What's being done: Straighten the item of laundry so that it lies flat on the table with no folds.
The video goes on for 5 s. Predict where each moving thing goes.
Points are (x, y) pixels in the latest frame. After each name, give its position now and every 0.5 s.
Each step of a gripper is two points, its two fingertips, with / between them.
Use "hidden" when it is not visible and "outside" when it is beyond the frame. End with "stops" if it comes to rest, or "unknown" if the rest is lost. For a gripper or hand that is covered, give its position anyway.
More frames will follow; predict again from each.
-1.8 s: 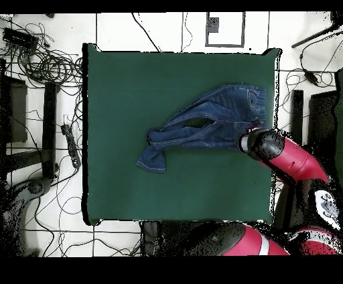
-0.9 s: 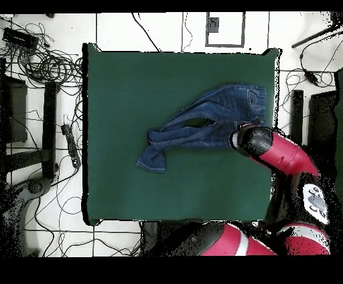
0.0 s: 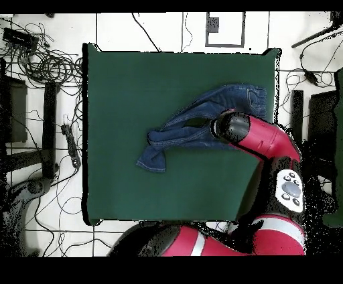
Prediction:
blue denim jeans: (213, 123) (213, 123) (213, 123) (213, 123) (213, 123) (213, 123) (213, 123) (213, 123) (214, 121) (214, 116) (214, 110)
gripper: (232, 120)/(235, 131) (225, 111)/(227, 122) (216, 109)/(219, 119) (204, 109)/(207, 119) (188, 108)/(191, 118) (187, 109)/(189, 119) (199, 113)/(200, 121) (201, 116)/(201, 116) (198, 110)/(198, 110) (196, 95)/(196, 95) (198, 83)/(198, 83)

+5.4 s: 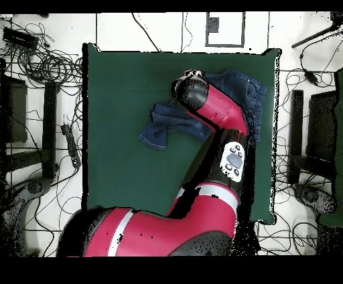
gripper: (199, 81)/(199, 89) (201, 79)/(202, 91) (199, 82)/(201, 93) (180, 85)/(181, 96) (173, 94)/(173, 105) (179, 107)/(178, 118) (181, 116)/(180, 127) (187, 108)/(186, 118) (185, 111)/(185, 111) (181, 118)/(181, 118) (172, 126)/(172, 126)

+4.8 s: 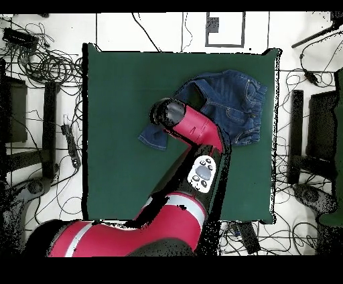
gripper: (175, 125)/(175, 125) (172, 124)/(172, 124) (174, 118)/(174, 119) (179, 111)/(179, 122) (176, 109)/(175, 120) (162, 107)/(161, 118) (162, 112)/(161, 123) (167, 120)/(165, 131) (164, 122)/(162, 133) (164, 125)/(162, 135) (166, 133)/(163, 143)

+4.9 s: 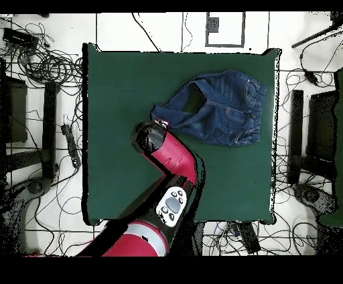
blue denim jeans: (214, 109) (214, 109) (214, 109) (214, 109) (214, 109) (214, 109) (214, 109) (214, 108) (213, 104) (211, 103) (209, 104)
gripper: (166, 130)/(163, 140) (162, 136)/(159, 146) (158, 135)/(154, 145) (162, 129)/(158, 139) (163, 133)/(159, 142) (163, 137)/(162, 139) (164, 137)/(164, 137) (163, 130)/(163, 130) (161, 116)/(161, 116) (153, 112)/(153, 112) (144, 111)/(144, 111)

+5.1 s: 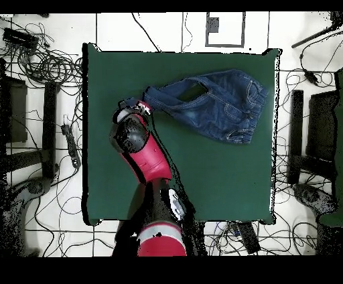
gripper: (143, 112)/(143, 112) (150, 118)/(150, 118) (171, 122)/(171, 122) (161, 131)/(161, 131) (157, 129)/(157, 129) (157, 128)/(157, 128) (159, 128)/(159, 128) (169, 124)/(160, 128) (166, 124)/(156, 128) (160, 117)/(150, 121) (156, 106)/(145, 110)

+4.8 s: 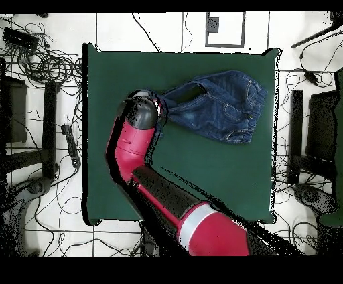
gripper: (158, 111)/(148, 114) (155, 104)/(145, 110) (156, 103)/(149, 112) (150, 102)/(144, 111) (147, 106)/(142, 115) (149, 107)/(144, 116) (150, 109)/(150, 109) (152, 109)/(152, 109) (151, 109)/(151, 109) (167, 111)/(167, 111) (183, 114)/(183, 114)

